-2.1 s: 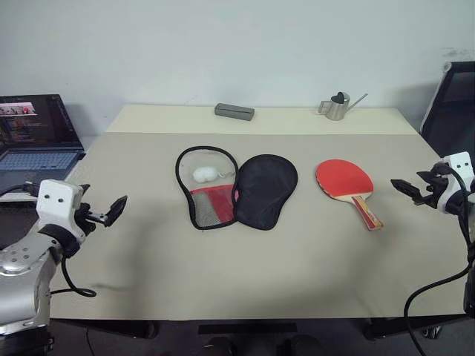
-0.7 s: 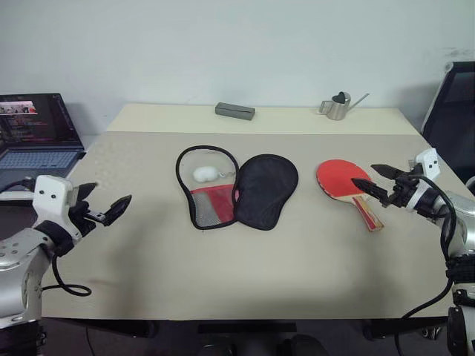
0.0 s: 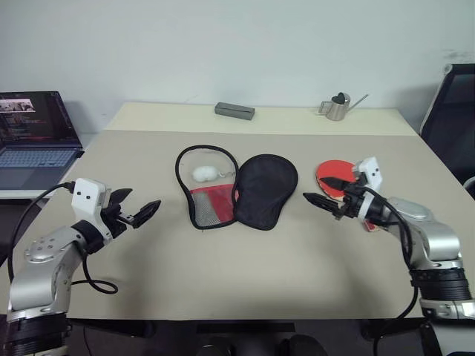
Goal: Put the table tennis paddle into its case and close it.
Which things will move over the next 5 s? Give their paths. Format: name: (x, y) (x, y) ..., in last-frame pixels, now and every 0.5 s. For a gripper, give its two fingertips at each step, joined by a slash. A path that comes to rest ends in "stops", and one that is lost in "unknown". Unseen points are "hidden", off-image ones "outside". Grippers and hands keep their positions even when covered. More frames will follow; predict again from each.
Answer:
red and black paddle case: (236, 189) (236, 189) (235, 189) (237, 192) (242, 197) (247, 202) (249, 205) stops
left gripper: (133, 189)/(161, 200) (151, 178)/(174, 197) (147, 173)/(169, 192) (151, 178)/(173, 197) (162, 184)/(182, 205) (172, 191)/(191, 213) (181, 194)/(198, 217) (185, 195)/(201, 220) (187, 197)/(203, 223) (186, 198)/(202, 224) (183, 191)/(200, 216)
right gripper: (319, 179)/(303, 194) (292, 192)/(276, 203) (287, 197)/(270, 203) (287, 201)/(273, 206) (290, 207)/(280, 211) (292, 214)/(287, 216) (294, 218)/(290, 220) (295, 219)/(290, 222) (302, 215)/(294, 219) (331, 192)/(310, 201) (359, 183)/(335, 194)

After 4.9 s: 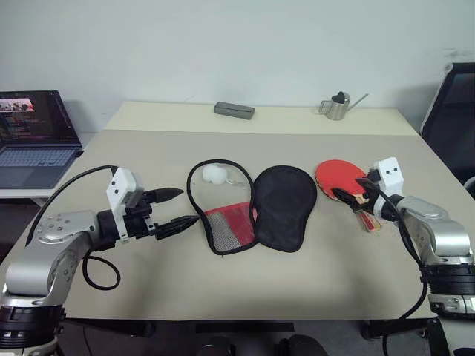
red table tennis paddle: (347, 187) (345, 187) (343, 186) (340, 185) (346, 180) (345, 168) (310, 173) (288, 185) (278, 191) (274, 195) (281, 192)
left gripper: (184, 191)/(200, 217) (180, 188)/(197, 214) (178, 187)/(194, 212) (177, 186)/(194, 211) (171, 184)/(189, 208) (161, 182)/(181, 205) (157, 178)/(178, 201) (158, 178)/(178, 202) (160, 179)/(179, 204) (161, 178)/(180, 203) (163, 175)/(183, 201)
right gripper: (355, 179)/(332, 190) (373, 200)/(349, 212) (367, 195)/(343, 208) (360, 193)/(344, 206) (357, 189)/(351, 200) (356, 179)/(349, 190) (327, 188)/(317, 195) (306, 201)/(297, 207) (297, 207)/(288, 213) (292, 210)/(284, 216) (296, 208)/(287, 214)

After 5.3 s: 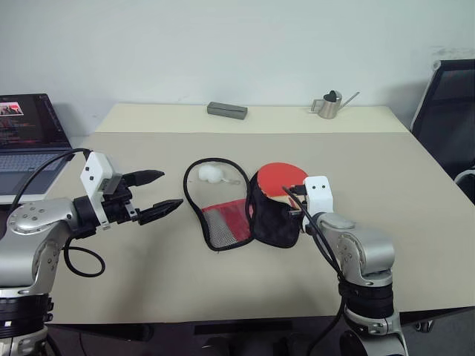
red table tennis paddle: (286, 191) (280, 193) stops
left gripper: (165, 174)/(184, 200) (165, 174)/(184, 200) (174, 175)/(191, 202) (180, 175)/(197, 205) (184, 187)/(197, 220) (183, 197)/(194, 230) (176, 197)/(188, 229) (171, 196)/(185, 227) (153, 186)/(174, 209) (157, 188)/(176, 203) (170, 191)/(185, 201)
right gripper: (298, 207)/(289, 212) (297, 198)/(279, 203) (302, 198)/(292, 201) (305, 216)/(302, 219) (304, 229)/(301, 231) (302, 225)/(298, 230) (306, 216)/(298, 223) (309, 208)/(295, 220) (297, 197)/(283, 216) (292, 185)/(286, 217) (296, 173)/(294, 211)

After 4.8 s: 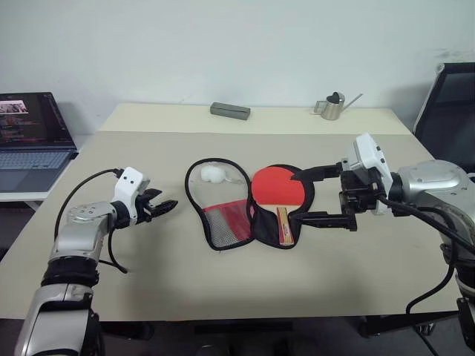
red and black paddle case: (249, 204) (250, 204) (258, 201) (279, 197) (282, 202) stops
left gripper: (163, 191)/(178, 201) (184, 190)/(196, 201) (214, 184)/(220, 200) (249, 180)/(259, 194) (270, 188)/(279, 204) (248, 166)/(258, 183) (211, 173)/(218, 194) (210, 175)/(216, 197) (210, 177)/(215, 201) (208, 176)/(212, 201) (205, 178)/(209, 202)
right gripper: (290, 178)/(289, 217) (307, 165)/(302, 201) (332, 154)/(322, 187) (350, 153)/(338, 187) (349, 157)/(335, 189) (328, 170)/(311, 192) (318, 194)/(297, 204) (311, 200)/(292, 207) (305, 206)/(287, 211) (298, 212)/(283, 213) (295, 211)/(288, 212)

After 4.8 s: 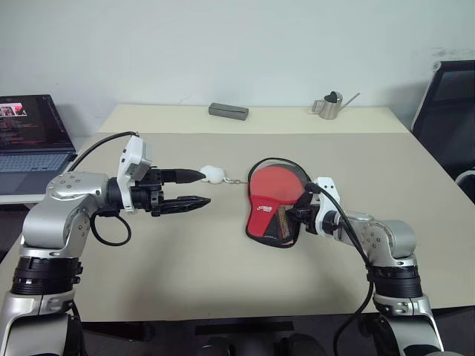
red table tennis paddle: (279, 197) (281, 196) (281, 197) (281, 197) (280, 197) (279, 198) (284, 199) (292, 206) (294, 218) (299, 228) (305, 236)
red and black paddle case: (279, 202) (281, 200) (282, 202) (282, 204) (281, 204) (280, 204) (285, 206) (291, 212) (294, 225) (298, 236) (305, 245)
white keychain charm: (215, 175) (217, 175) (217, 175) (216, 175) (215, 175) (214, 176) (218, 176) (226, 177) (233, 181) (240, 186) (247, 190)
left gripper: (206, 176)/(211, 200) (203, 182)/(207, 205) (200, 184)/(206, 208) (200, 183)/(206, 207) (200, 183)/(206, 207) (200, 185)/(205, 208) (199, 192)/(204, 216) (201, 209)/(203, 235) (210, 225)/(208, 255) (218, 239)/(214, 271) (227, 248)/(221, 282)
right gripper: (293, 211)/(286, 212) (297, 210)/(292, 211) (301, 204)/(295, 206) (313, 209)/(298, 208) (309, 214)/(290, 213) (300, 215)/(286, 213) (302, 216)/(294, 216) (309, 221)/(303, 223) (311, 235)/(306, 237) (317, 247)/(312, 249) (327, 256)/(322, 258)

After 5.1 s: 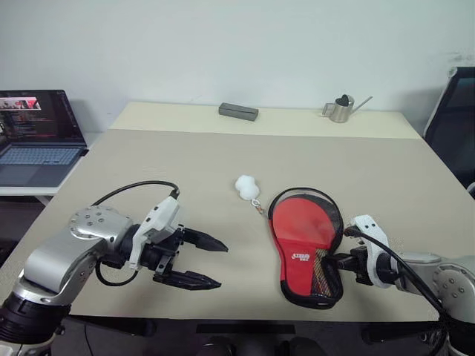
left gripper: (229, 250)/(222, 285) (237, 257)/(229, 291) (237, 253)/(229, 288) (220, 234)/(220, 263) (198, 188)/(210, 206) (191, 186)/(206, 202) (200, 188)/(213, 204) (205, 185)/(219, 200) (209, 186)/(223, 201) (209, 185)/(222, 200) (215, 188)/(226, 206)
right gripper: (329, 257)/(324, 260) (333, 265)/(328, 267) (328, 263)/(323, 265) (351, 218)/(341, 224) (301, 205)/(289, 233) (299, 206)/(288, 232) (301, 204)/(287, 228) (296, 215)/(282, 237) (310, 213)/(295, 233) (330, 201)/(310, 213) (332, 204)/(320, 211)

